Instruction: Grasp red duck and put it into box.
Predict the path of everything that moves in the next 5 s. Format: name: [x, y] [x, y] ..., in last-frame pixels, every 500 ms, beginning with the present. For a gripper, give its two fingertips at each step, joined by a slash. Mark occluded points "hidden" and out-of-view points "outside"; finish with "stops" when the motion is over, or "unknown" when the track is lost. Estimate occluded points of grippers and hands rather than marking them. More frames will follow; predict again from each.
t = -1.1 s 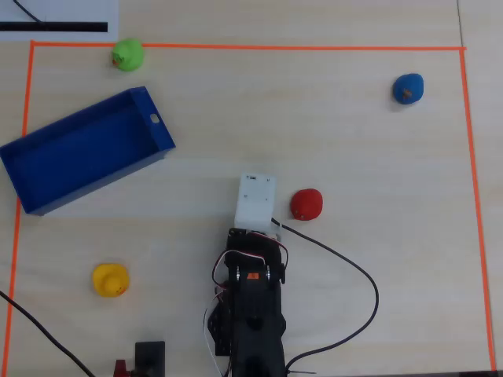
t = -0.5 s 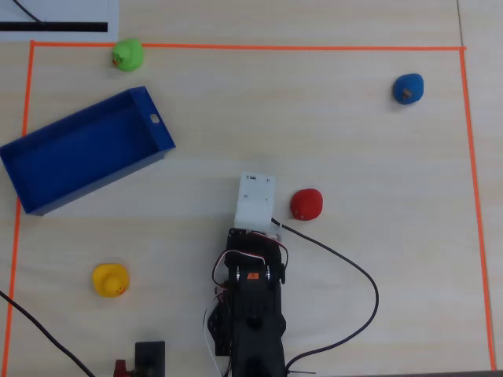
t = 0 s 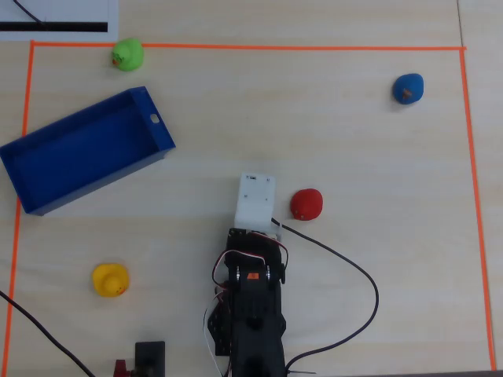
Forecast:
red duck: [307, 204] [307, 204] [307, 204] [307, 204] [307, 204] [307, 204] [307, 204] [307, 204] [303, 196] [295, 177] [286, 157]
gripper: [250, 235]/[249, 235] [249, 235]/[248, 234] [247, 235]/[246, 235] [325, 175]/[317, 170] [374, 187]/[354, 169] [348, 203]/[324, 184] [330, 199]/[306, 178] [333, 197]/[309, 177] [325, 209]/[301, 191] [315, 212]/[304, 204] [280, 163]/[275, 158]

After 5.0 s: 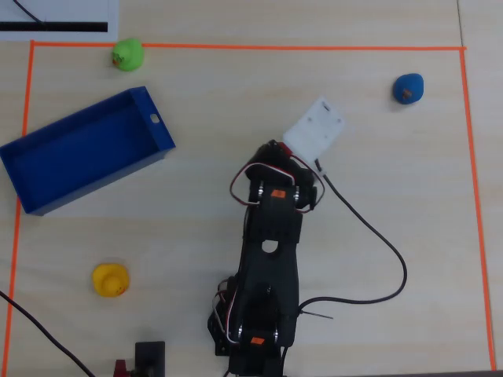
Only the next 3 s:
red duck: [286, 157] hidden hidden [97, 167] stops
gripper: [280, 163]/[275, 158] [178, 167]/[171, 163] [96, 143]/[88, 141] [105, 158]/[80, 153] [193, 111]/[190, 110] [239, 193]/[239, 193] [243, 234]/[243, 234]

